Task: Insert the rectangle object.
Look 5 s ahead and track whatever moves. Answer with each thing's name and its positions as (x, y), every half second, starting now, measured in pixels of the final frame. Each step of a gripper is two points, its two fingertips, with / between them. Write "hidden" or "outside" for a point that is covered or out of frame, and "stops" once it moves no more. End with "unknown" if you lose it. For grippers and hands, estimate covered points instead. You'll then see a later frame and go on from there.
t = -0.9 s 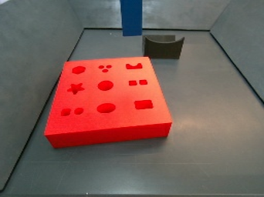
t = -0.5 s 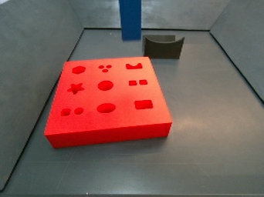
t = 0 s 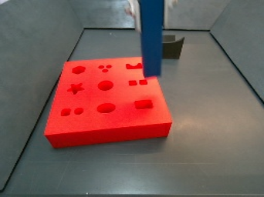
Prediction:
blue rectangular peg: (152, 35) (144, 50) (139, 63) (144, 70) (145, 71) (142, 71) (142, 75) (153, 85) (153, 88) (151, 90) (155, 85)
red board with shaped holes: (107, 97) (107, 97) (107, 97) (107, 97) (107, 97) (107, 97) (108, 97) (118, 99) (119, 97) (117, 97) (117, 95)
gripper: (161, 24)/(138, 28) (163, 55)/(140, 61) (148, 57)/(125, 61) (154, 65)/(132, 69) (154, 66)/(132, 70) (154, 67)/(132, 71) (152, 69)/(130, 73) (165, 86)/(143, 87) (161, 87)/(140, 88) (161, 89)/(140, 90) (163, 88)/(142, 89)

